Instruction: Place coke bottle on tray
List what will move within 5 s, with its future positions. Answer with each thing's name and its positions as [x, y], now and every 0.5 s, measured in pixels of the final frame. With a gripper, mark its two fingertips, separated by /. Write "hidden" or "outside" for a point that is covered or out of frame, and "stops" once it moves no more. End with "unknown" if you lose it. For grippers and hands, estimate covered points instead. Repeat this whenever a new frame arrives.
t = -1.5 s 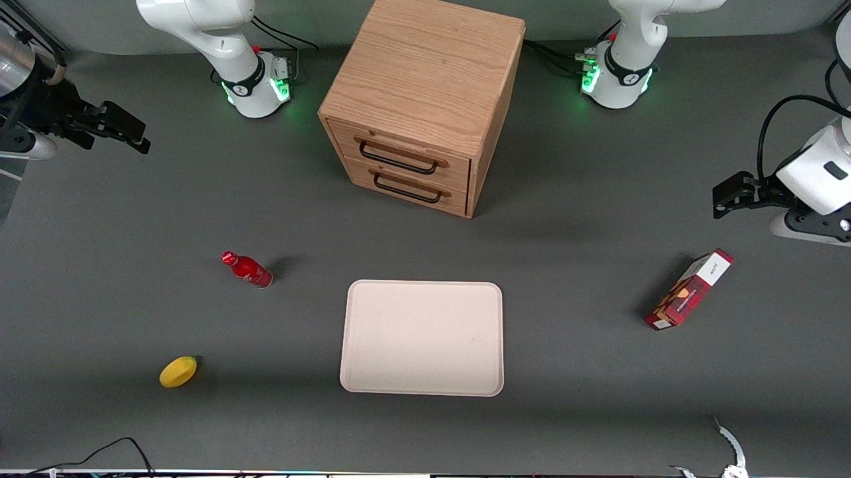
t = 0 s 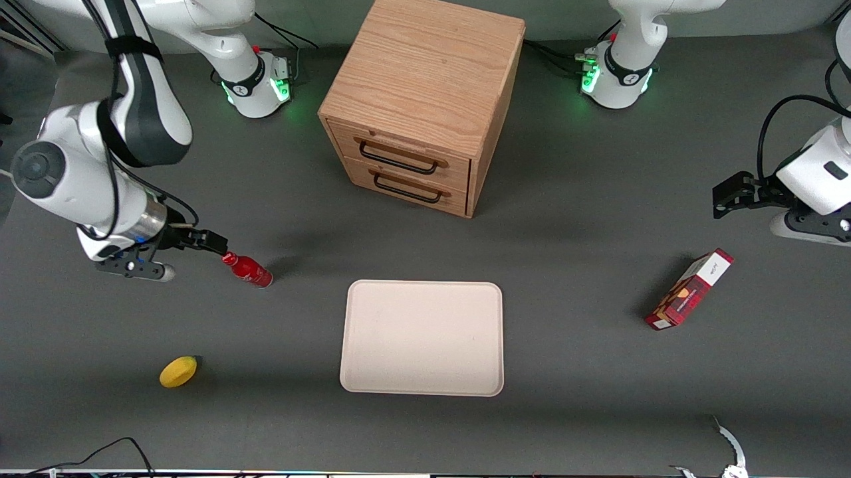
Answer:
red coke bottle: [249, 270] [249, 270] [249, 270] [242, 264] [230, 255] [218, 245] [280, 286] [318, 321] [355, 353] stops
left gripper: [227, 242]/[223, 252] [234, 247]/[229, 257] [240, 251]/[235, 262] [234, 249]/[229, 260] [217, 240]/[212, 251] [200, 232]/[195, 242] [268, 275]/[262, 285] [312, 312]/[307, 321] [355, 347]/[350, 356] [363, 346]/[357, 356] [345, 338]/[339, 350]

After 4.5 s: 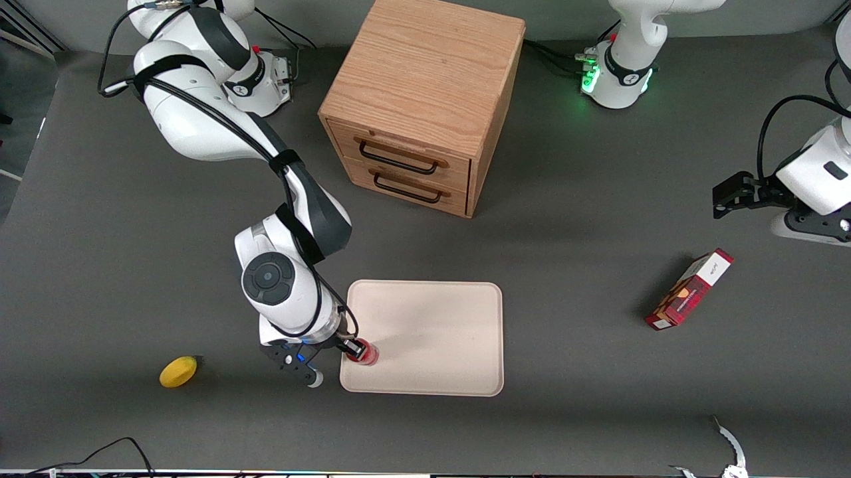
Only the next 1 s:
left gripper: [363, 347]/[358, 356] [349, 341]/[342, 353] [218, 220]/[213, 231]

